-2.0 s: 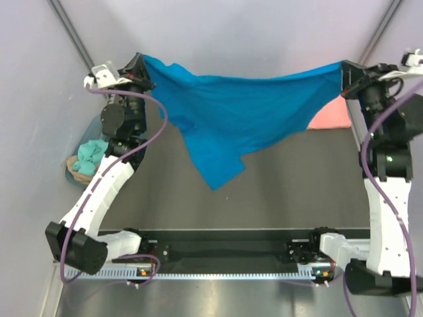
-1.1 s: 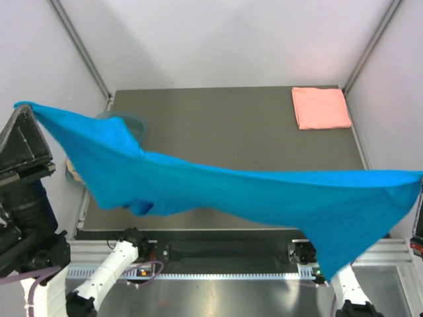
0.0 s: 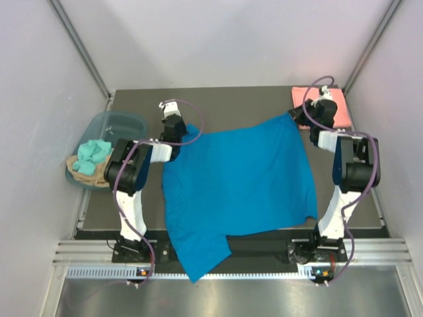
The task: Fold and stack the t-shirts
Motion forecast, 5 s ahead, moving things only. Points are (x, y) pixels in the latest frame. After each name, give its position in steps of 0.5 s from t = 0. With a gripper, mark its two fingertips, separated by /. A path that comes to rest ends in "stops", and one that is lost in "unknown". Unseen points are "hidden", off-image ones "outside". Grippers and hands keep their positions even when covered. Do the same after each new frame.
blue t-shirt: (233, 188) (235, 184) (237, 186) (237, 188) (237, 188) (237, 188) (237, 188) (237, 188) (237, 186) (256, 146) (242, 164)
robot's left gripper: (180, 122)/(180, 122) (190, 103)/(190, 103) (202, 135)/(214, 134) (197, 136)/(203, 137) (206, 143)/(210, 152) (213, 145)/(213, 153) (218, 148)/(217, 155) (216, 145)/(216, 149) (211, 136)/(211, 136) (173, 64)/(173, 64) (113, 92)/(113, 92)
robot's right gripper: (289, 111)/(289, 111) (296, 108)/(296, 108) (331, 128)/(331, 128) (323, 141)/(323, 141) (321, 139)/(321, 139) (319, 140)/(319, 140) (319, 138)/(319, 138) (318, 138)/(318, 138) (321, 134)/(321, 134) (378, 66)/(378, 66) outside

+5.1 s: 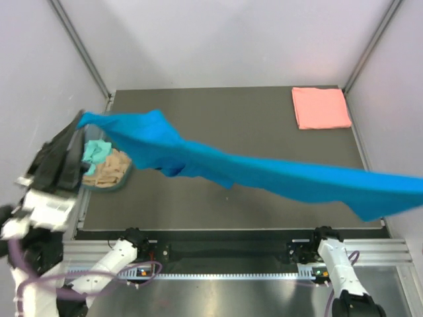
blue t-shirt: (238, 168) (251, 221) (243, 211) (243, 196) (242, 149) (249, 179) (247, 197) (243, 185) (243, 159) (243, 132) (236, 118)
robot's left gripper: (88, 108)/(88, 108) (90, 95)/(90, 95) (178, 128)/(178, 128) (182, 120)/(182, 120) (145, 91)/(145, 91) (100, 117)/(100, 117) (161, 116)/(161, 116) (187, 126)/(187, 126) (188, 96)/(188, 96) (181, 70)/(181, 70) (118, 63)/(118, 63)
robot's right gripper: outside outside (322, 129)/(322, 129) (304, 115)/(304, 115) (350, 93)/(350, 93) (384, 138)/(384, 138) (326, 106)/(326, 106) (292, 116)/(292, 116) (291, 89)/(291, 89) (308, 67)/(308, 67) (372, 96)/(372, 96)

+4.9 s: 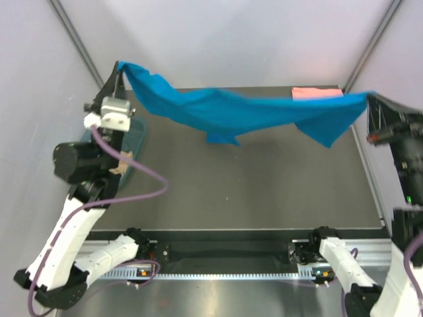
blue t-shirt: (236, 111) (235, 165) (238, 192) (244, 177) (246, 159) (248, 153) (244, 117) (236, 120) (225, 148) (239, 184) (255, 185)
robot's left gripper: (121, 60)/(121, 60) (95, 51)/(95, 51) (203, 81)/(203, 81) (185, 112)/(185, 112) (181, 92)/(181, 92) (183, 81)/(183, 81) (150, 56)/(150, 56) (117, 61)/(117, 61) (34, 77)/(34, 77) (123, 73)/(123, 73) (185, 128)/(185, 128)
robot's right gripper: (371, 89)/(371, 89) (378, 118)/(378, 118) (299, 111)/(299, 111) (288, 100)/(288, 100) (292, 87)/(292, 87) (299, 76)/(299, 76) (332, 48)/(332, 48) (356, 59)/(356, 59) (418, 111)/(418, 111) (346, 76)/(346, 76) (308, 109)/(308, 109)

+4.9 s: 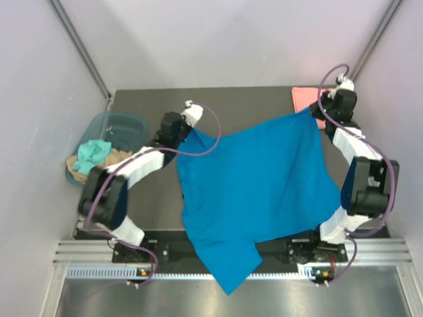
blue t-shirt: (254, 188) (255, 172) (257, 163) (258, 164) (259, 166) (260, 168) (262, 171) (264, 172) stops
robot's left gripper: (182, 124)/(182, 124) (187, 99)/(187, 99) (188, 107)/(188, 107) (189, 104)/(189, 104) (192, 123)/(192, 123) (196, 145)/(196, 145) (196, 155)/(196, 155) (201, 171)/(201, 171) (199, 179)/(199, 179) (196, 180)/(196, 180) (196, 183)/(197, 183)
robot's right gripper: (311, 106)/(311, 106) (310, 90)/(310, 90) (307, 89)/(307, 89) (319, 90)/(319, 90) (319, 102)/(319, 102) (323, 105)/(323, 105) (325, 113)/(325, 113) (326, 120)/(326, 120) (327, 124)/(327, 124) (327, 124)/(327, 124) (329, 131)/(333, 134)

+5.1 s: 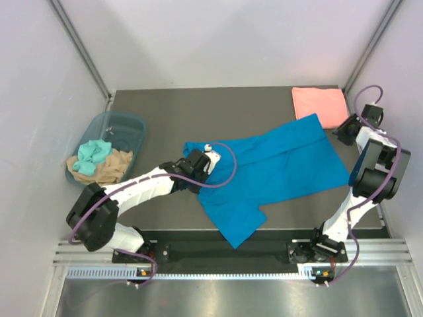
blue t-shirt: (264, 174) (263, 174) (262, 173) (251, 166) (249, 164) (249, 164) (249, 164) (248, 165) (249, 167) stops
robot's left gripper: (197, 185)/(199, 186) (206, 167)/(214, 171) (206, 172)/(210, 173) (190, 147)/(195, 147) (199, 167)/(207, 168) (192, 195)/(198, 194) (191, 194)/(193, 194) (185, 192)/(190, 191) (166, 190)/(171, 188) (178, 182)/(178, 182) (189, 176)/(189, 176)
robot's right gripper: (334, 133)/(338, 138) (309, 147)/(315, 151) (294, 150)/(301, 152) (304, 154)/(311, 158) (331, 172)/(336, 179) (331, 183)/(335, 189) (333, 185)/(335, 187) (335, 192)/(335, 192) (337, 202)/(337, 202) (340, 185)/(342, 187) (334, 167)/(337, 170)

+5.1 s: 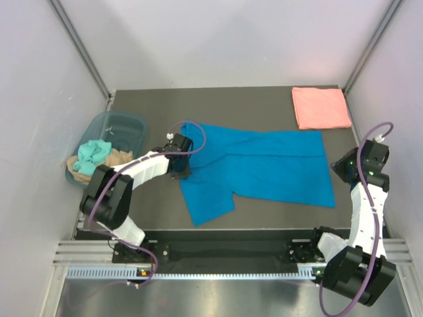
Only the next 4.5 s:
blue t-shirt: (249, 169) (249, 169) (240, 176) stops
robot's left gripper: (185, 177)/(185, 177) (179, 178)/(179, 178) (168, 189)/(168, 189) (173, 156)/(181, 154) (179, 172)/(190, 172) (182, 175)/(194, 174) (187, 174)/(189, 174) (185, 170)/(185, 170) stops
robot's right gripper: (333, 166)/(336, 170) (336, 162)/(340, 166) (335, 162)/(340, 169) (324, 161)/(330, 169) (312, 154)/(317, 160) (310, 151)/(314, 156) (311, 155)/(313, 157) stops

